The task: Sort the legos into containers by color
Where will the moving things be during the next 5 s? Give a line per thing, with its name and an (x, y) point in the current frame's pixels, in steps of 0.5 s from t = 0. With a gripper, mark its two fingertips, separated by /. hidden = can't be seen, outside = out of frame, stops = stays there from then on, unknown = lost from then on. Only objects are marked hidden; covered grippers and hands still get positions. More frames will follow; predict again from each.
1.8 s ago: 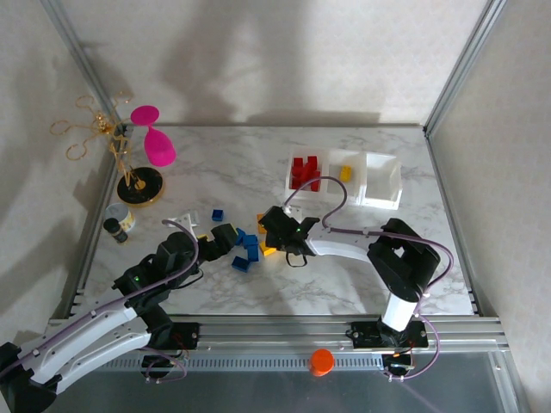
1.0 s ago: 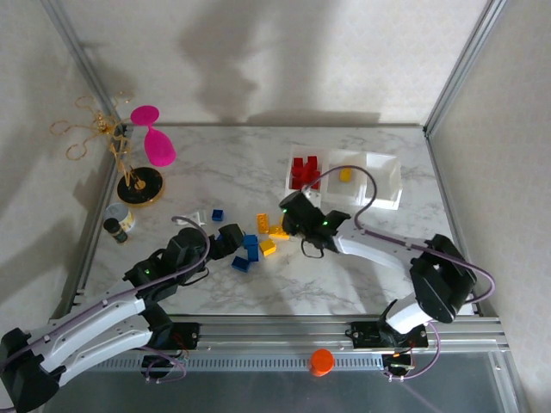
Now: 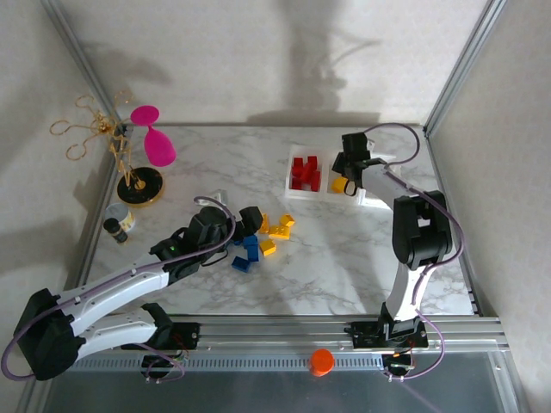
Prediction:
small yellow lego brick: (287, 221) (287, 221) hidden hidden hidden hidden hidden hidden hidden (350, 192) (350, 192)
robot's left gripper: (231, 219)/(257, 210) (227, 217)/(251, 208) (214, 229)/(238, 221) (211, 233)/(234, 223) (211, 235)/(234, 225) (211, 237)/(234, 227) (218, 238)/(242, 229) (237, 227)/(262, 219) (241, 222)/(266, 214) (228, 224)/(252, 216) (216, 234)/(240, 226)
robot's right gripper: (342, 164)/(357, 170) (312, 180)/(334, 185) (281, 218)/(306, 220) (279, 215)/(303, 220) (290, 222)/(309, 226) (295, 221)/(307, 223) (306, 206)/(315, 208) (342, 167)/(351, 170) (336, 160)/(352, 165) (307, 190)/(328, 193) (274, 227)/(298, 226)

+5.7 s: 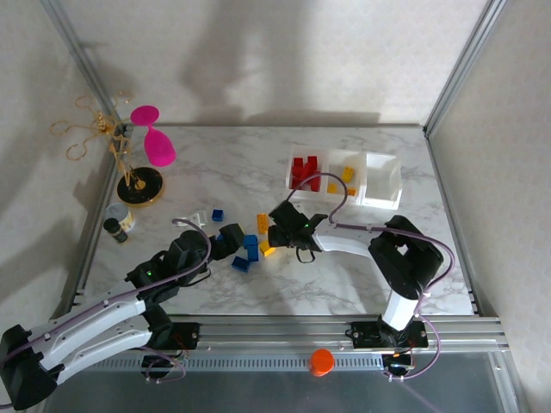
long yellow lego brick: hidden hidden hidden hidden (299, 229) (313, 207) (327, 186) (335, 173) stops
robot's left gripper: (214, 236)/(238, 227) (214, 237)/(239, 228) (213, 236)/(237, 226) (212, 236)/(237, 227) (211, 235)/(236, 226) (219, 235)/(244, 226) (232, 224)/(257, 216) (236, 216)/(261, 208) (219, 226)/(244, 218) (206, 236)/(230, 226) (205, 237)/(229, 227)
robot's right gripper: (276, 237)/(299, 236) (284, 226)/(306, 226) (284, 230)/(306, 228) (288, 232)/(311, 229) (294, 226)/(306, 224) (303, 209)/(311, 209) (335, 162)/(343, 165) (331, 159)/(349, 164) (291, 199)/(315, 199) (263, 235)/(288, 232) (258, 239)/(282, 240)

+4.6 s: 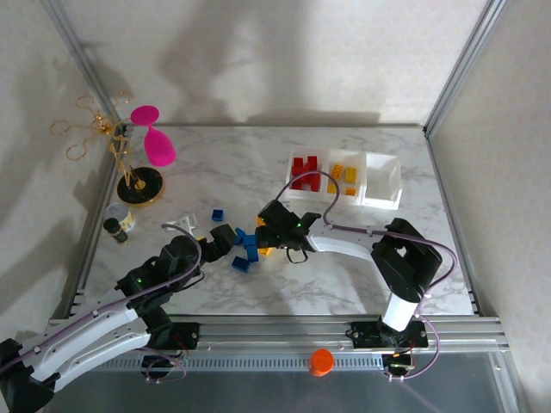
yellow lego brick: (265, 247) (267, 249) (277, 254) hidden hidden (346, 182) stops
robot's left gripper: (206, 237)/(229, 227) (205, 237)/(228, 227) (205, 239)/(229, 228) (211, 239)/(235, 229) (228, 227)/(253, 219) (234, 221)/(259, 214) (226, 219)/(250, 211) (207, 232)/(231, 222) (200, 236)/(223, 225) stops
robot's right gripper: (263, 238)/(287, 237) (261, 240)/(283, 241) (272, 250)/(287, 250) (281, 235)/(290, 235) (335, 177)/(344, 180) (342, 163)/(357, 167) (315, 172)/(336, 176) (267, 217)/(291, 216) (255, 220)/(274, 218) (261, 223)/(273, 221) (266, 224)/(274, 223)

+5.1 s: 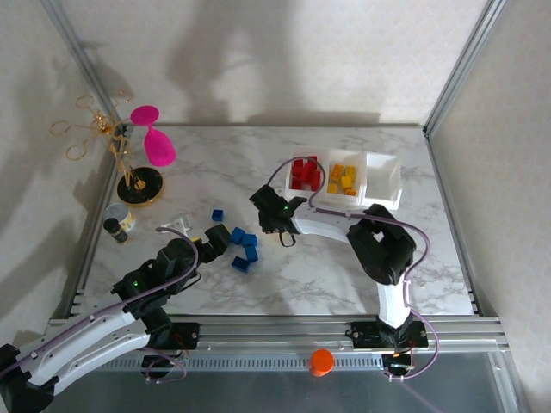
robot's left gripper: (200, 238)/(223, 226) (217, 234)/(242, 224) (233, 226)/(258, 218) (236, 224)/(261, 216) (215, 231)/(239, 222) (197, 240)/(222, 229) (193, 243)/(218, 231) (193, 243)/(218, 232) (194, 243)/(218, 231) (204, 239)/(228, 229) (227, 230)/(253, 222)
robot's right gripper: (269, 222)/(277, 221) (313, 192)/(321, 194) (344, 168)/(352, 171) (336, 156)/(354, 162) (288, 198)/(311, 199) (249, 241)/(274, 236) (237, 243)/(262, 238) (249, 241)/(273, 237) (255, 236)/(268, 234) (275, 217)/(287, 217) (353, 179)/(363, 185)

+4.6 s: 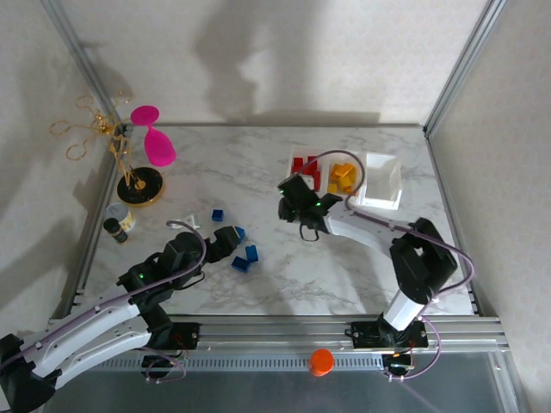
robot's left gripper: (207, 239)/(232, 230) (231, 228)/(257, 221) (240, 222)/(265, 216) (218, 227)/(243, 219) (196, 240)/(219, 229) (190, 245)/(213, 233) (191, 244)/(215, 232) (207, 242)/(232, 231) (236, 229)/(261, 222) (246, 220)/(271, 214) (228, 215)/(253, 208)
robot's right gripper: (286, 209)/(298, 210) (363, 177)/(373, 183) (367, 162)/(387, 174) (306, 186)/(332, 191) (256, 244)/(282, 238) (243, 256)/(265, 250) (249, 254)/(259, 251) (282, 228)/(290, 228) (371, 182)/(379, 187) (376, 161)/(390, 170) (326, 177)/(347, 184)

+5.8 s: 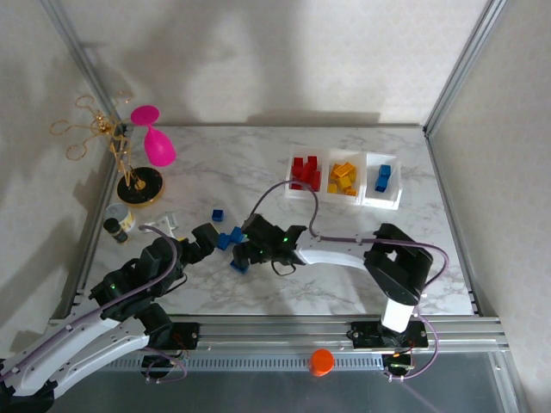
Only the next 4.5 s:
blue lego brick: (239, 265) hidden hidden hidden hidden hidden hidden hidden (377, 192) (377, 192)
robot's left gripper: (186, 238)/(211, 226) (182, 242)/(207, 229) (183, 243)/(208, 230) (191, 240)/(217, 228) (208, 233)/(234, 222) (223, 224)/(249, 215) (226, 222)/(252, 214) (219, 220)/(243, 211) (199, 232)/(223, 221) (190, 238)/(214, 225)
robot's right gripper: (240, 255)/(265, 248) (231, 268)/(251, 258) (240, 263)/(248, 259) (255, 247)/(263, 245) (317, 201)/(325, 203) (379, 178)/(386, 182) (376, 169)/(392, 177) (340, 167)/(362, 175) (273, 204)/(300, 204) (235, 228)/(262, 225)

